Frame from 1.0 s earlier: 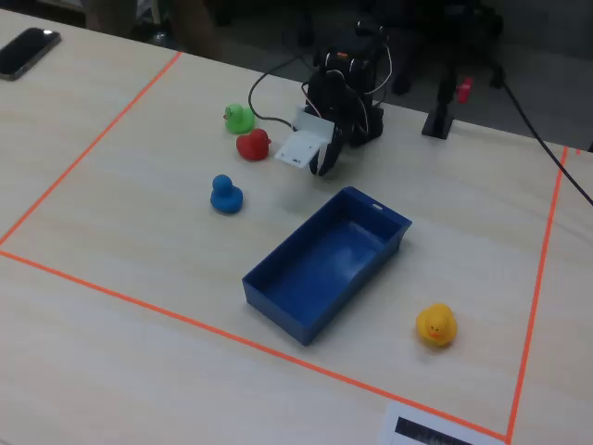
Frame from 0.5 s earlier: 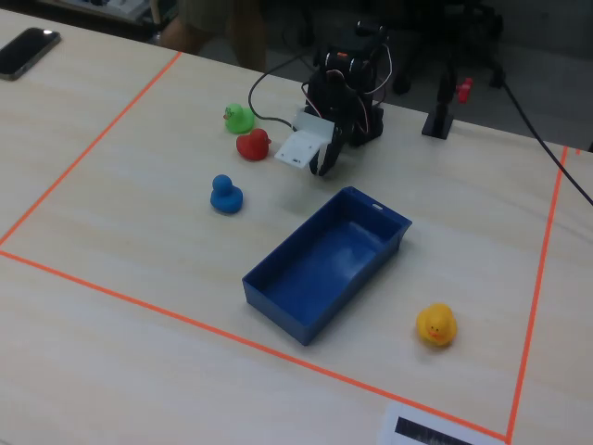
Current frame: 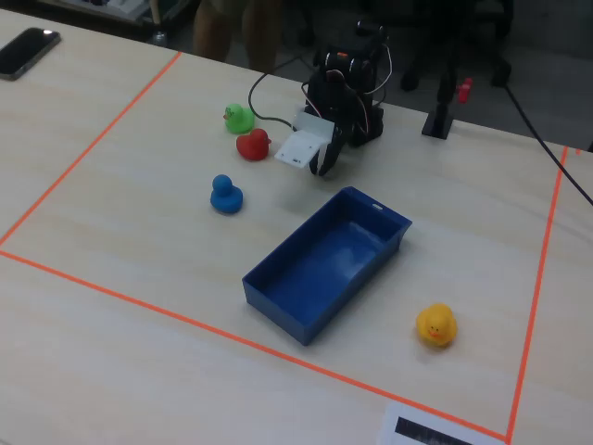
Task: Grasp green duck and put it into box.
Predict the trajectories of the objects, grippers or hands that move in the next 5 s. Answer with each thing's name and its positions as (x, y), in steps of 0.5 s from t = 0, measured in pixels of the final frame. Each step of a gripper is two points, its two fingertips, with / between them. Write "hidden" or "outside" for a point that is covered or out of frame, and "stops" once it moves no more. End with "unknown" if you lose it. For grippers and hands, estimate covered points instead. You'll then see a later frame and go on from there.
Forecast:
green rubber duck: (239, 120) (239, 120) (239, 120) (239, 120) (239, 120) (239, 120) (239, 120) (239, 120) (236, 117) (229, 108) (297, 117)
gripper: (318, 174)/(318, 174) (318, 174)/(319, 175) (270, 141)/(270, 141) (203, 75)/(199, 91) (209, 92)/(201, 112) (218, 92)/(211, 114) (225, 102)/(219, 125) (231, 106)/(226, 129) (236, 112)/(233, 123) (229, 112)/(228, 116) (295, 125)/(297, 127)

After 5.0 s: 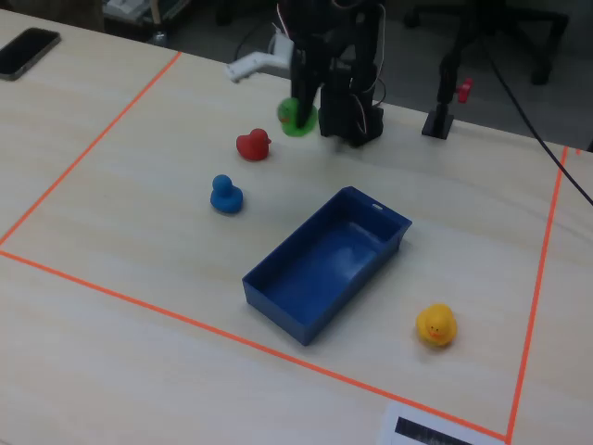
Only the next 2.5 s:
green rubber duck: (297, 117) (313, 156) (328, 196) (340, 227) stops
gripper: (295, 125)/(297, 127) (336, 209)/(341, 213) (312, 191)/(328, 201) (316, 150)/(316, 150) (318, 173)/(318, 173) (318, 173)/(318, 174)

